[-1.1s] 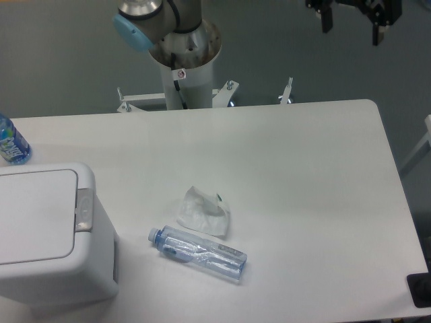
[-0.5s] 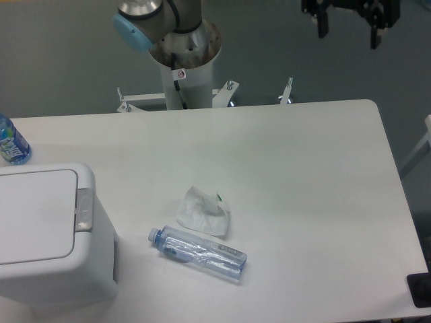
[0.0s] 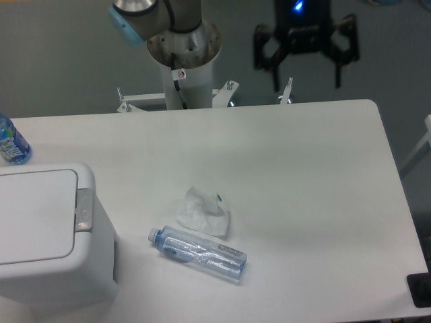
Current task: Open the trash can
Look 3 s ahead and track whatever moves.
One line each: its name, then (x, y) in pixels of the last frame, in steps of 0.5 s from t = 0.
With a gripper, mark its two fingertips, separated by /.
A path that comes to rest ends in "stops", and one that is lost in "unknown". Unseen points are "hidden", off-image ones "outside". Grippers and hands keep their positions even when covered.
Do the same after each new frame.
gripper: (341, 81)/(284, 85) (254, 143)/(199, 151) (180, 185)/(125, 193) (152, 197)/(97, 204) (146, 200)/(92, 207) (144, 201)/(90, 208) (143, 202)/(88, 208)

